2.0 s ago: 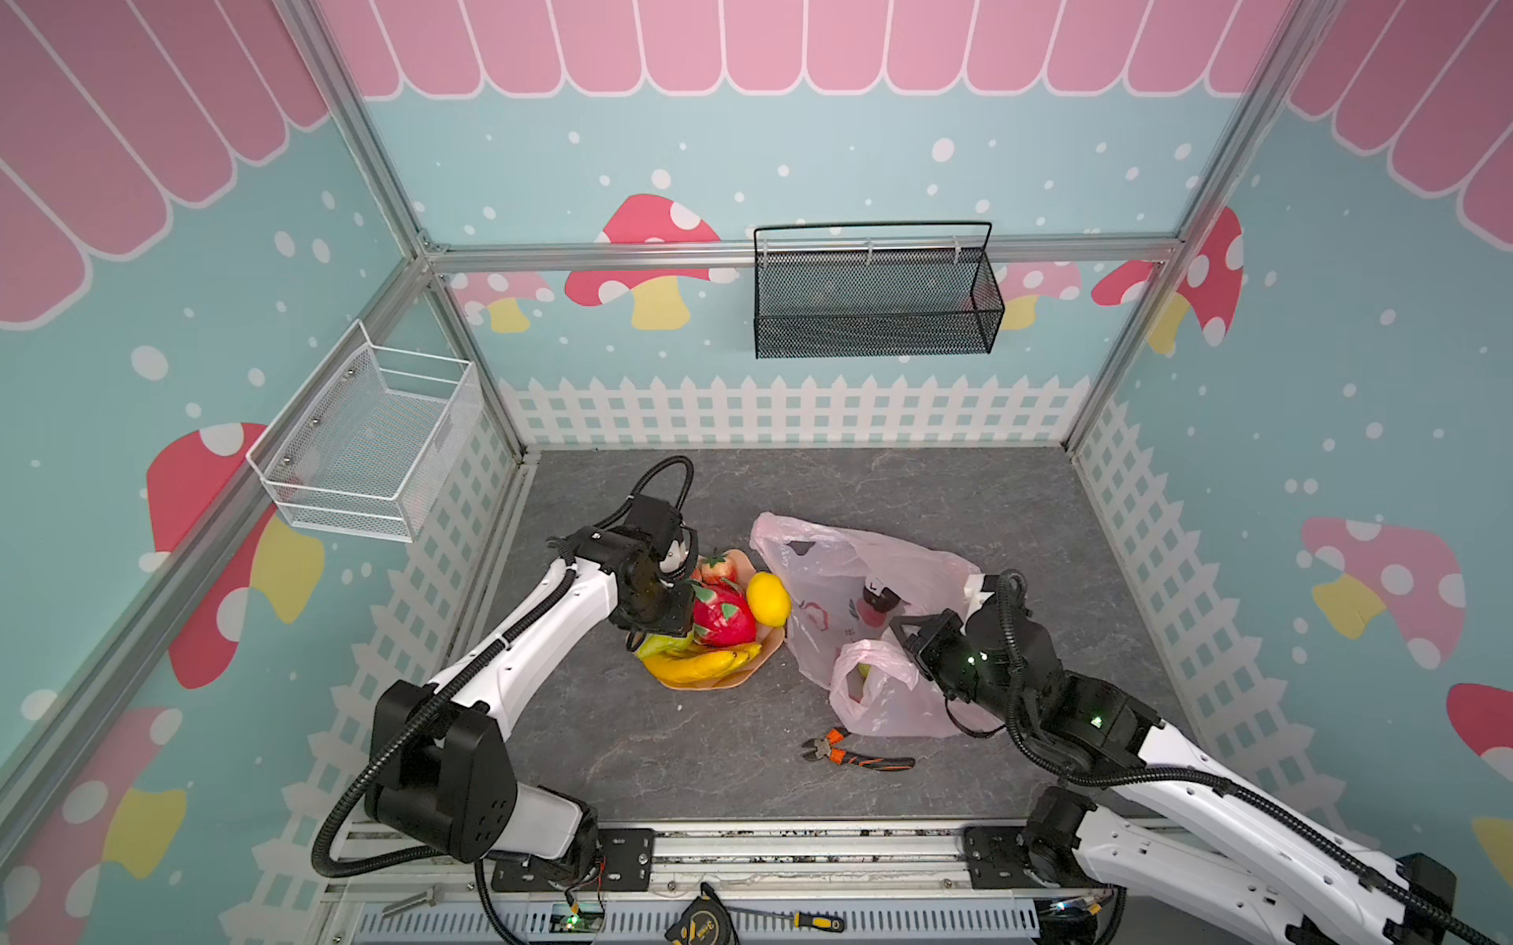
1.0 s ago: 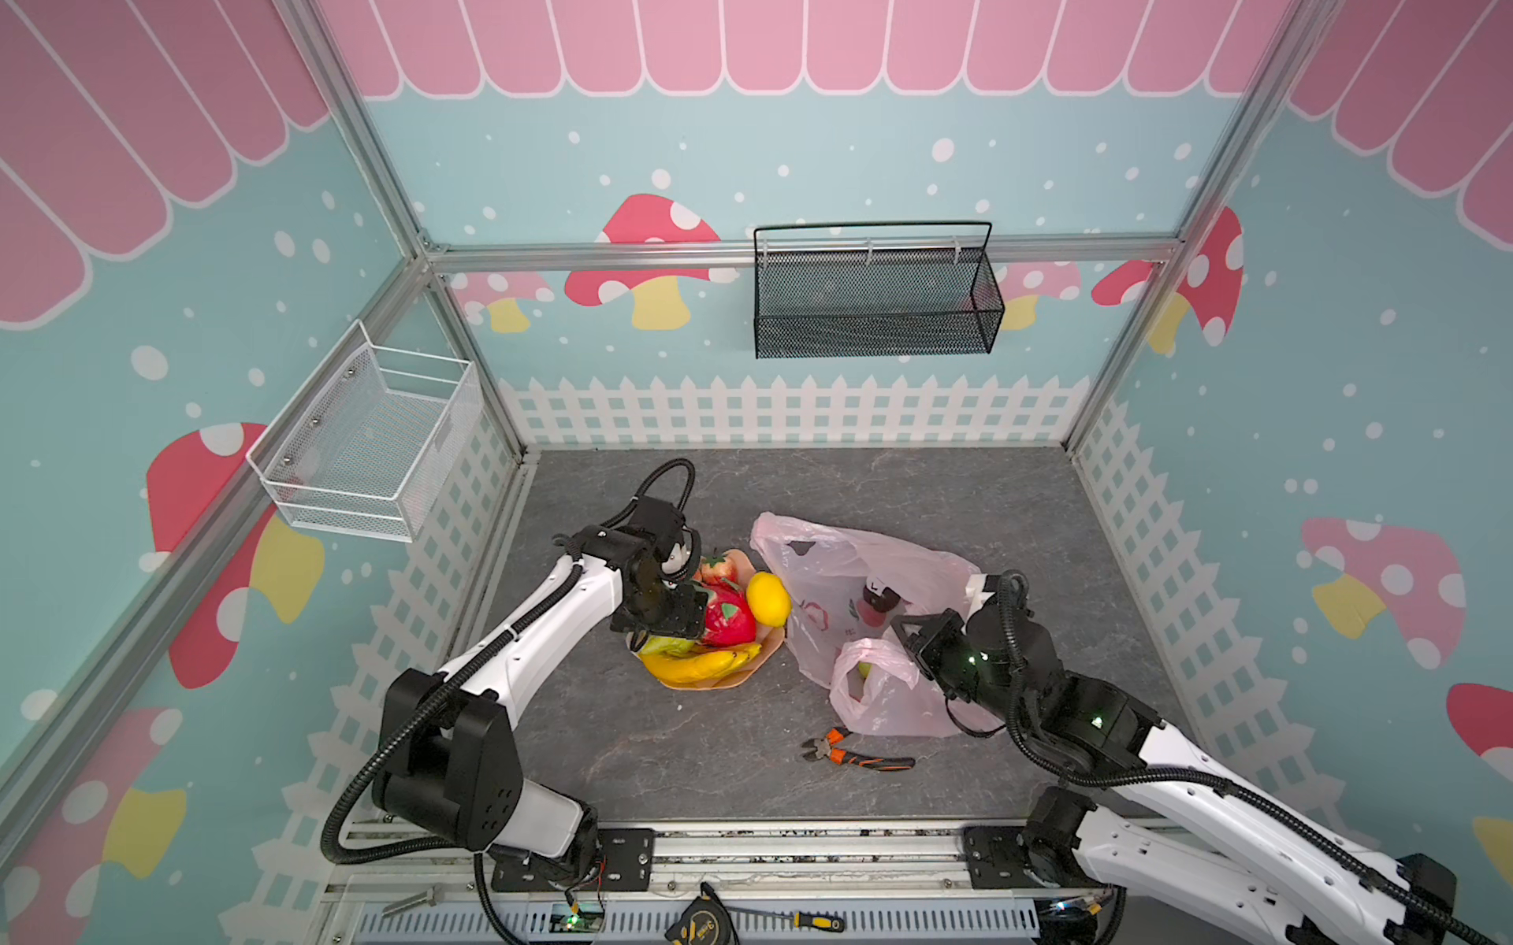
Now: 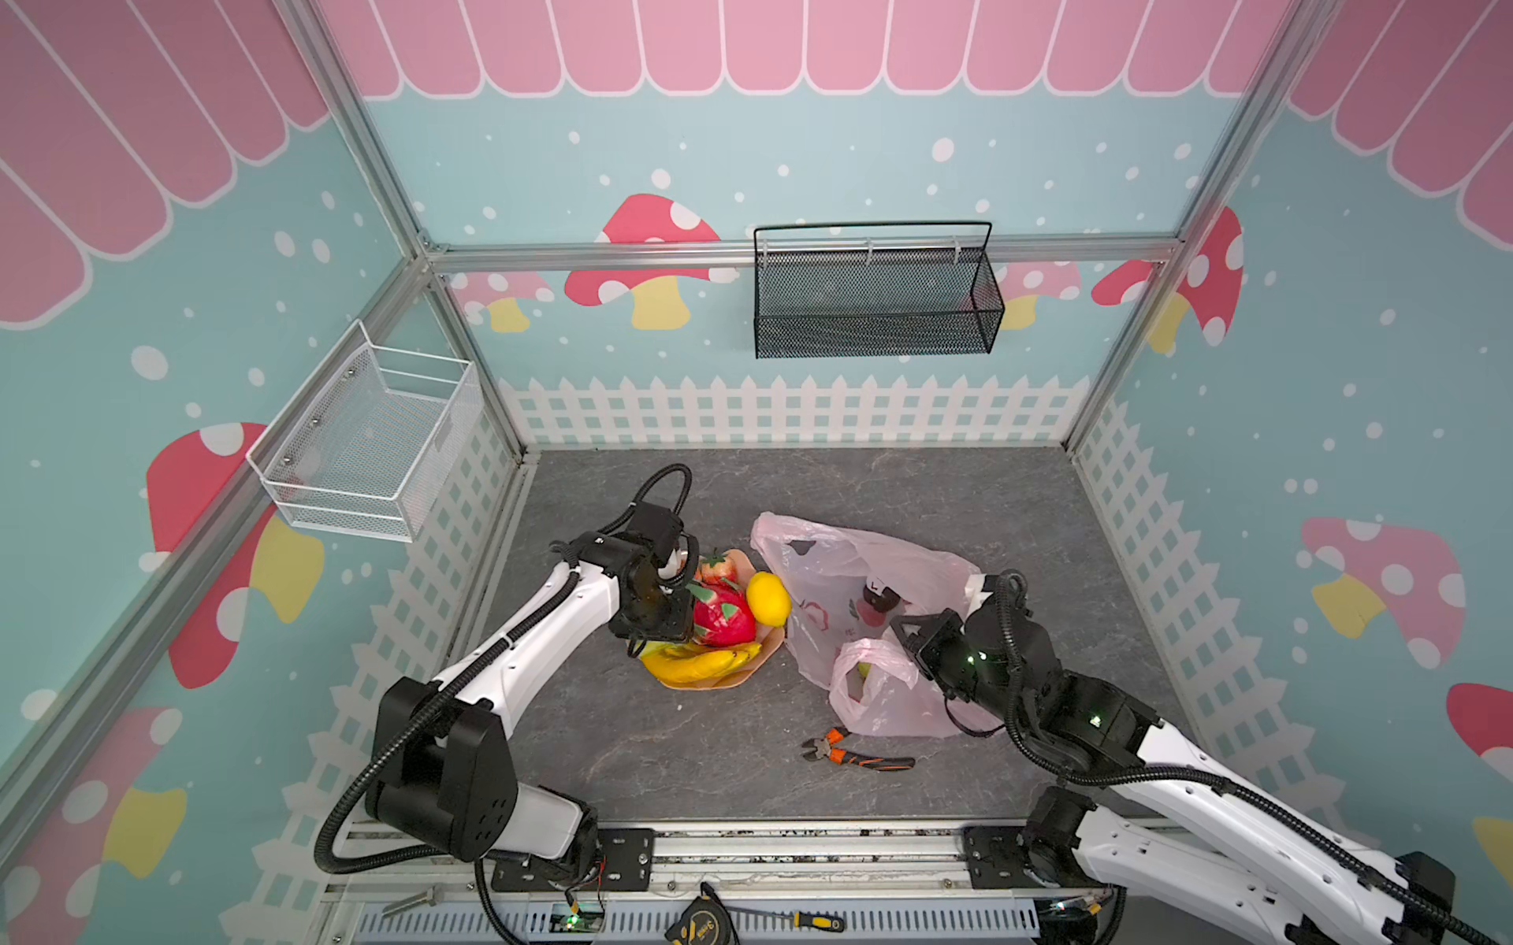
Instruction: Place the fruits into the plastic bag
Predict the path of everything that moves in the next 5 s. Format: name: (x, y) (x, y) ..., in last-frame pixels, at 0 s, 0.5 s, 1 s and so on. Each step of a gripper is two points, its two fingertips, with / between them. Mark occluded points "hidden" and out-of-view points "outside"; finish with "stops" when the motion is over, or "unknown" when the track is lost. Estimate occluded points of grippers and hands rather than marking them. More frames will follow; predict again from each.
green pear: (671, 636) (685, 604) (739, 622) (787, 629) (809, 638) hidden (865, 626) (862, 621) stops
robot's left gripper: (652, 630)/(687, 633) (669, 589)/(703, 586) (740, 619)/(770, 609) (781, 624)/(809, 610) (821, 630)/(849, 616) (847, 633)/(876, 620) (853, 641)/(899, 619) (847, 627)/(898, 609) (784, 607)/(839, 597) (737, 595)/(790, 596) (741, 589)/(789, 593)

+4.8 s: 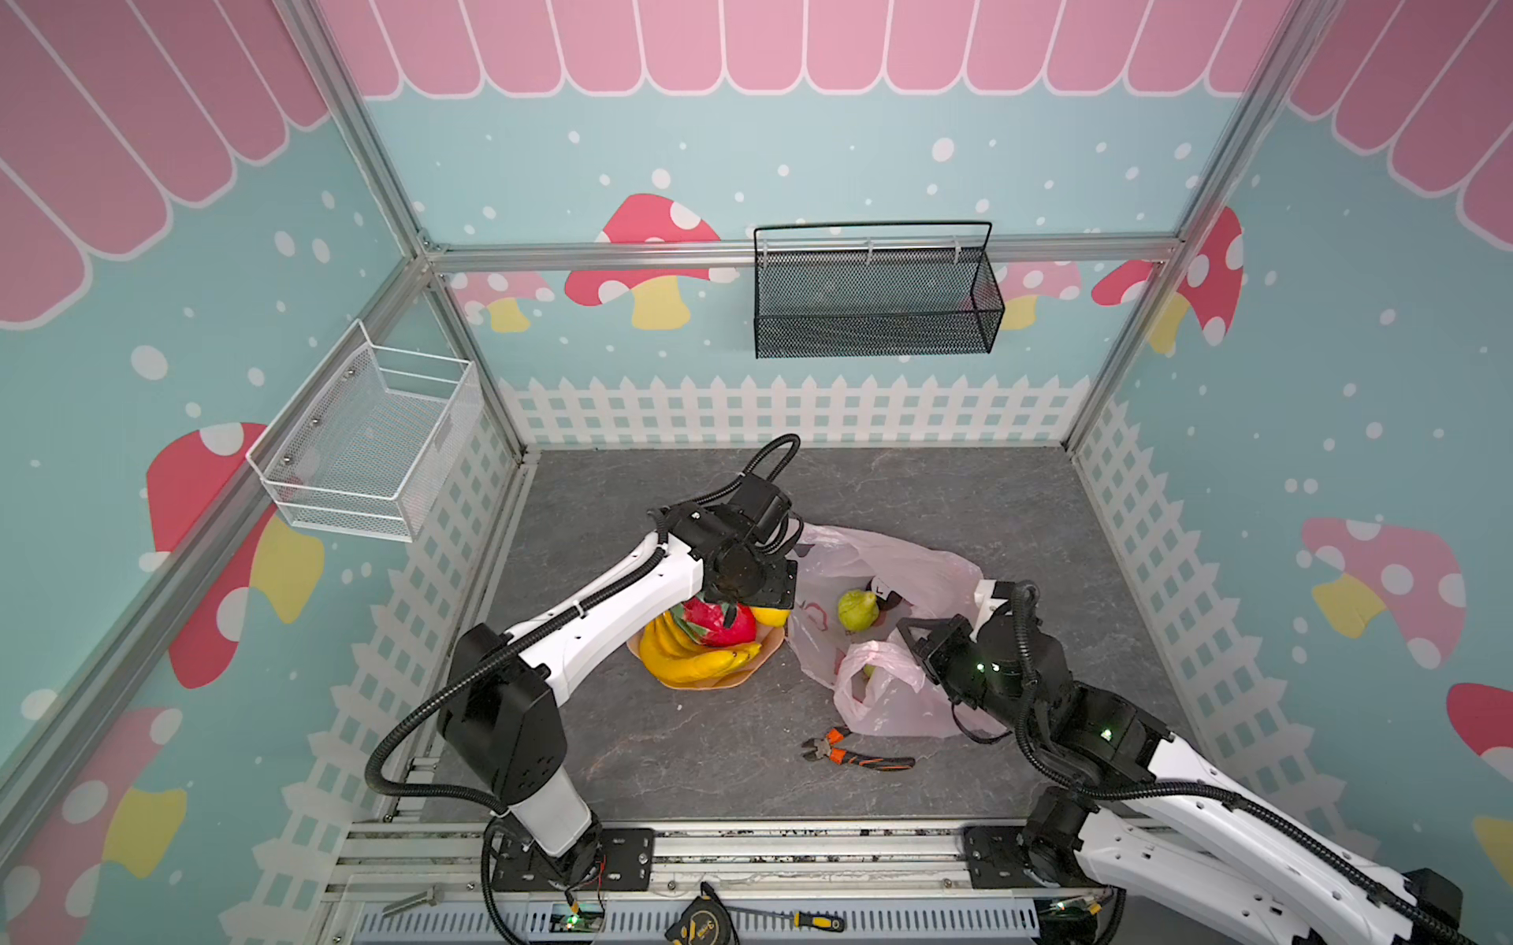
yellow lemon: (771, 605) (771, 605) (771, 605) (772, 596) (778, 579) (807, 593) (836, 609) (865, 626) hidden (856, 669) (850, 670)
robot's left gripper: (740, 592)/(790, 596) (743, 588)/(791, 593) (744, 589)/(790, 595) (752, 589)/(786, 593) (755, 559)/(790, 561) (788, 588)/(820, 581) (815, 600)/(846, 590) (857, 632)/(886, 621) (879, 637)/(911, 625) (868, 635)/(918, 618) (833, 614)/(888, 602)

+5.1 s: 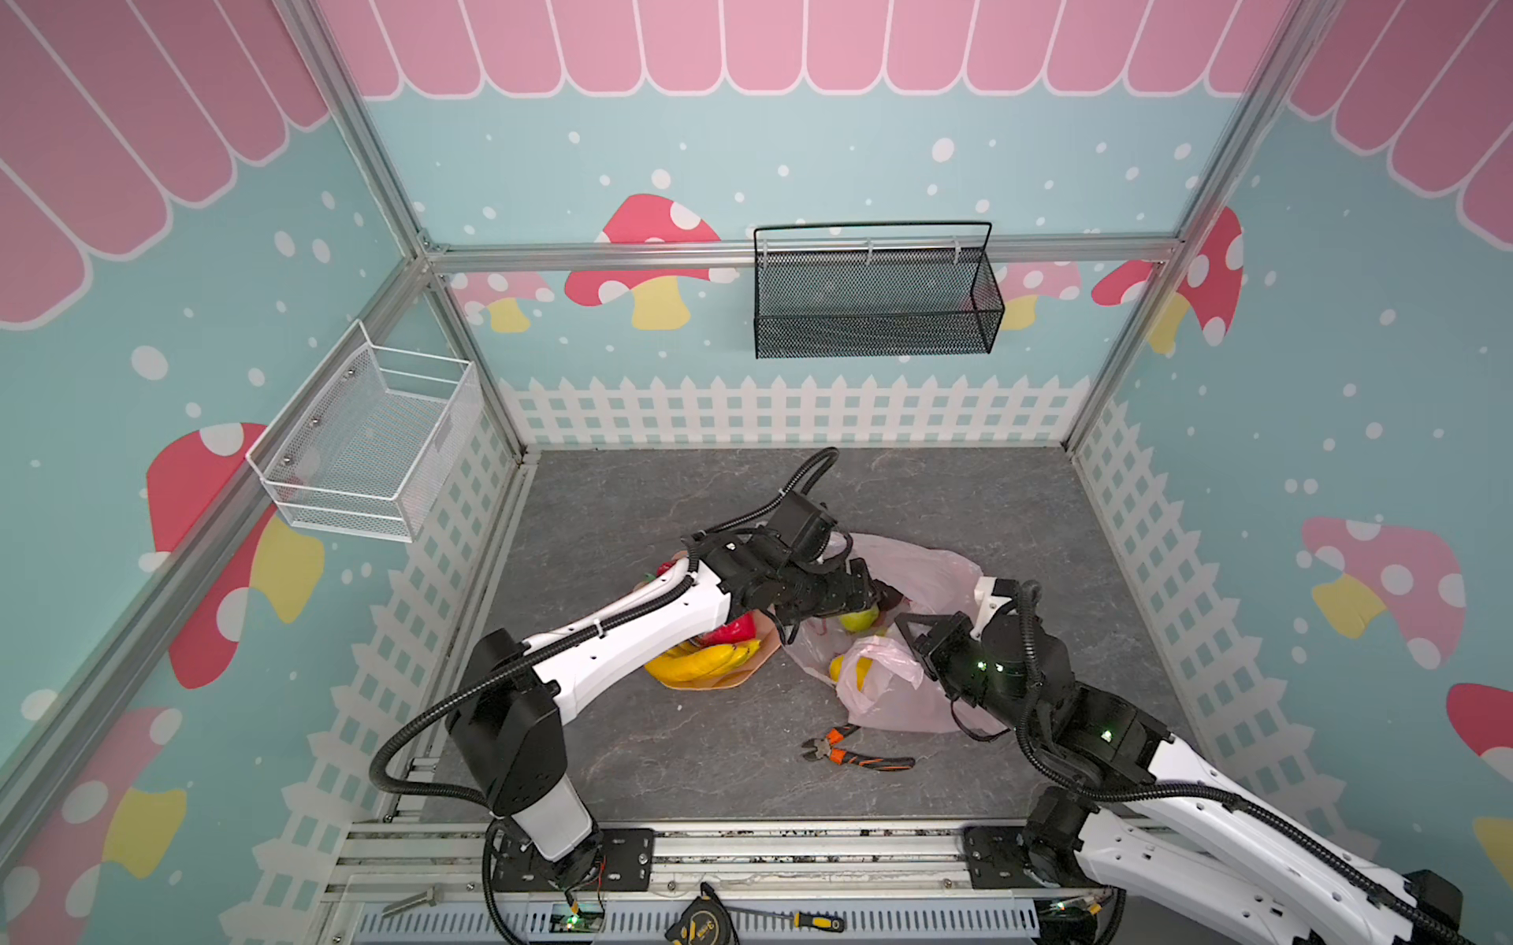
robot's left gripper: (821, 608)/(876, 597) (728, 582)/(784, 572) (660, 594)/(719, 580) (663, 612)/(721, 589) (677, 615)/(735, 592) (685, 621)/(743, 602) stops

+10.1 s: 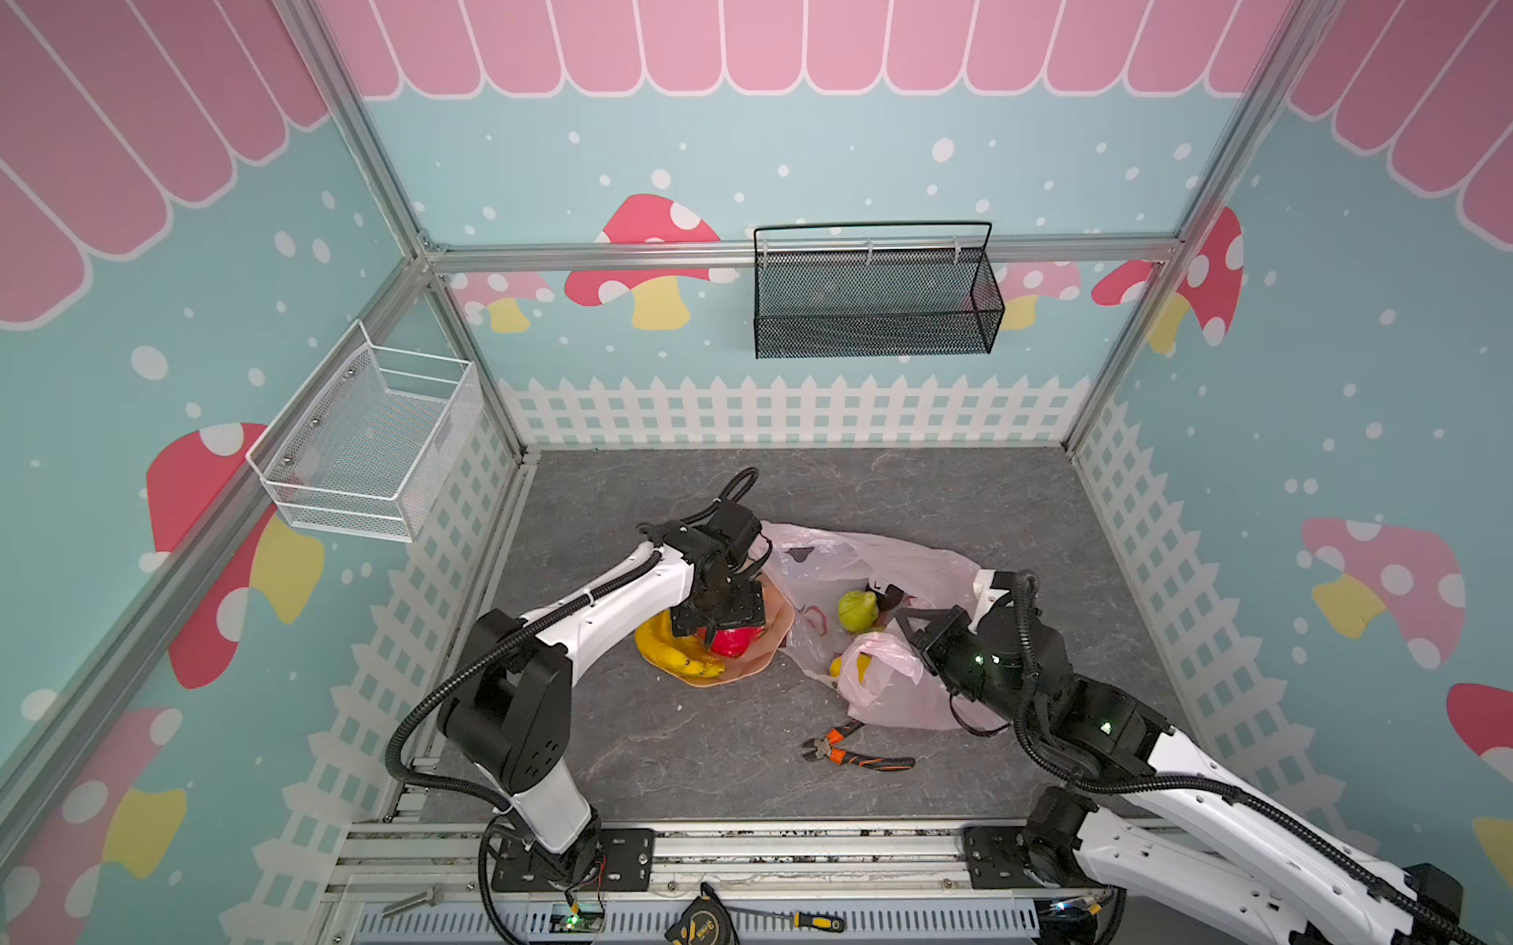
red dragon fruit: (730, 628) (731, 617) (736, 607) (757, 608) (799, 614) (823, 626) (842, 631) (861, 637) hidden hidden (882, 640)
pink plastic bag: (875, 624) (877, 624) (877, 624) (877, 624) (878, 624) (882, 624) (886, 626) (890, 628) (894, 629) (898, 631) (912, 643)
robot's left gripper: (700, 628)/(753, 620) (702, 611)/(756, 601) (701, 606)/(756, 596) (726, 603)/(779, 590) (770, 614)/(820, 596) (794, 634)/(839, 606) (823, 643)/(864, 611) (851, 651)/(892, 618) (867, 658)/(909, 626) stops

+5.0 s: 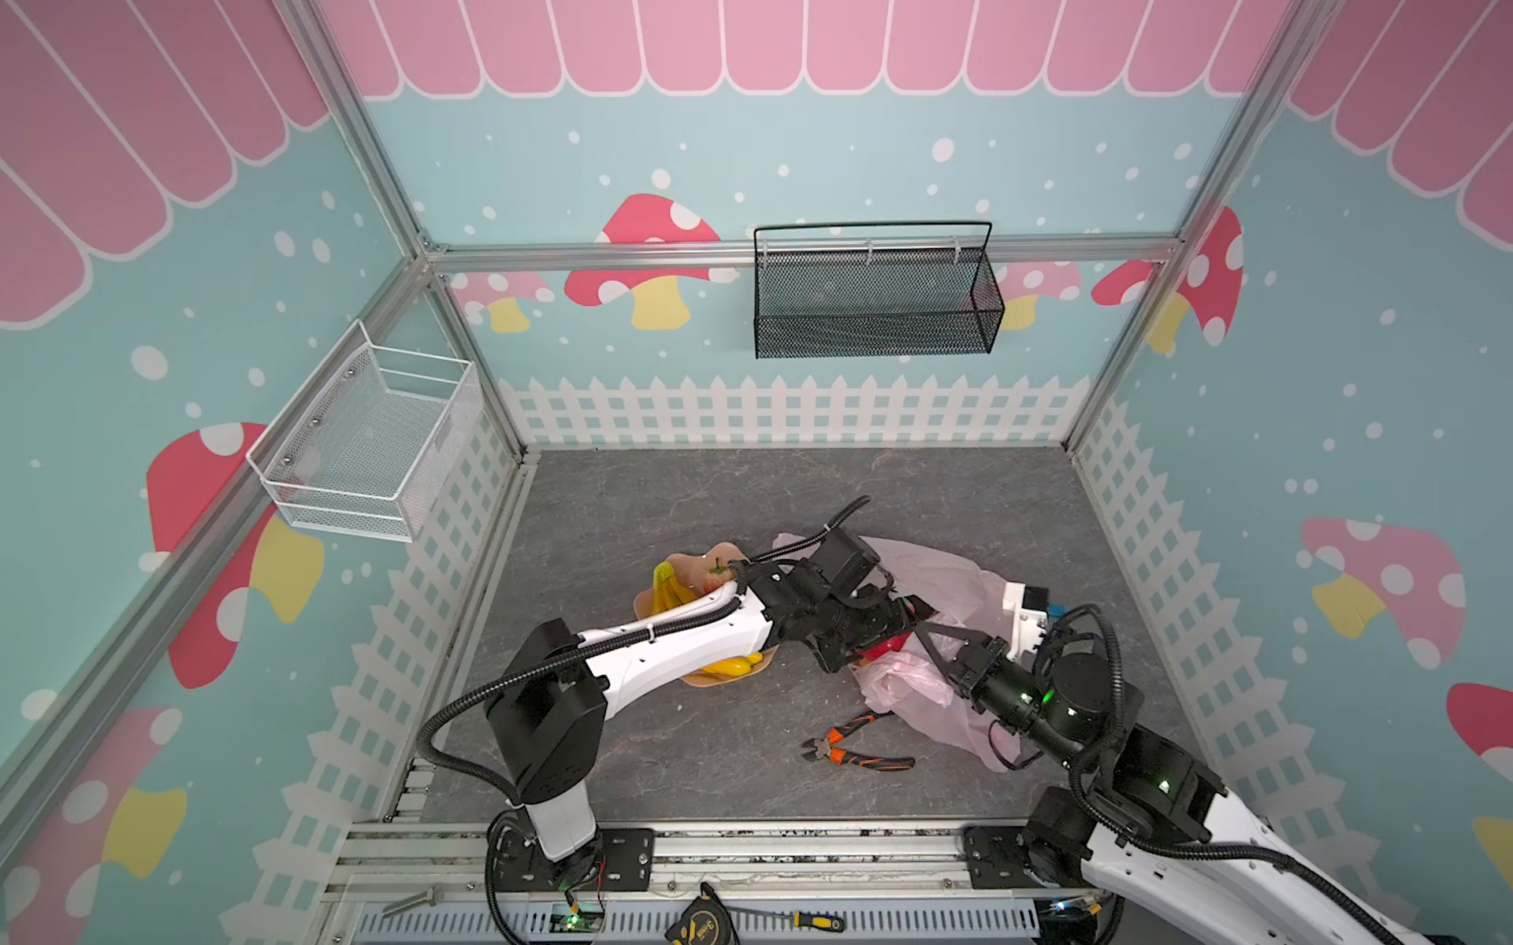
robot's left gripper: (866, 652)/(914, 627) (899, 678)/(952, 659) (909, 685)/(971, 669) (878, 649)/(941, 635) (835, 606)/(895, 589) (754, 564)/(814, 548) (716, 583)/(762, 581) (718, 599)/(760, 601) (726, 602)/(768, 606) stops

